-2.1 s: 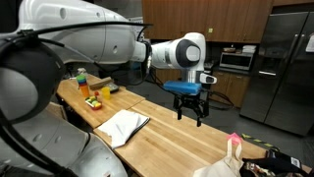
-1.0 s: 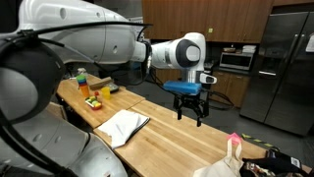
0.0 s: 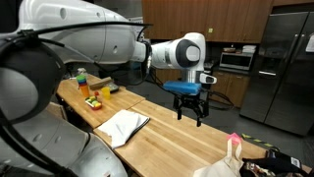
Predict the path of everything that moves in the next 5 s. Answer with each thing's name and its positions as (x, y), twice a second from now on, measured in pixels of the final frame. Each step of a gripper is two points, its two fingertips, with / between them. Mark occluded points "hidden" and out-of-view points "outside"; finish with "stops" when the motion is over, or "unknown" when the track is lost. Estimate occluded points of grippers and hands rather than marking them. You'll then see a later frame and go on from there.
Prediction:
gripper: (198, 127)/(180, 121) (179, 112)/(163, 108) (175, 107)/(160, 104) (175, 107)/(160, 104) (170, 113)/(157, 108) (161, 121)/(151, 114) (157, 122)/(147, 116) (155, 122)/(146, 115) (148, 124)/(139, 119) (143, 123)/(133, 121) (144, 124)/(134, 122)

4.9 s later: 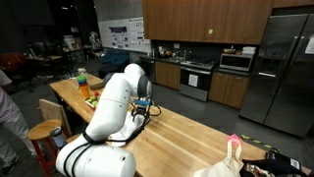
white towel with black stripes: (123, 127) (123, 127) (123, 127) (127, 126) (136, 125) (146, 123) (146, 123) (146, 123) (146, 123) (146, 123) (148, 124)
gripper: (144, 124)/(134, 121) (146, 123)/(136, 121) (146, 121)/(139, 119) (145, 120)/(143, 120) (155, 115)/(155, 115) (161, 111)/(161, 111) (161, 112)/(161, 112) stops

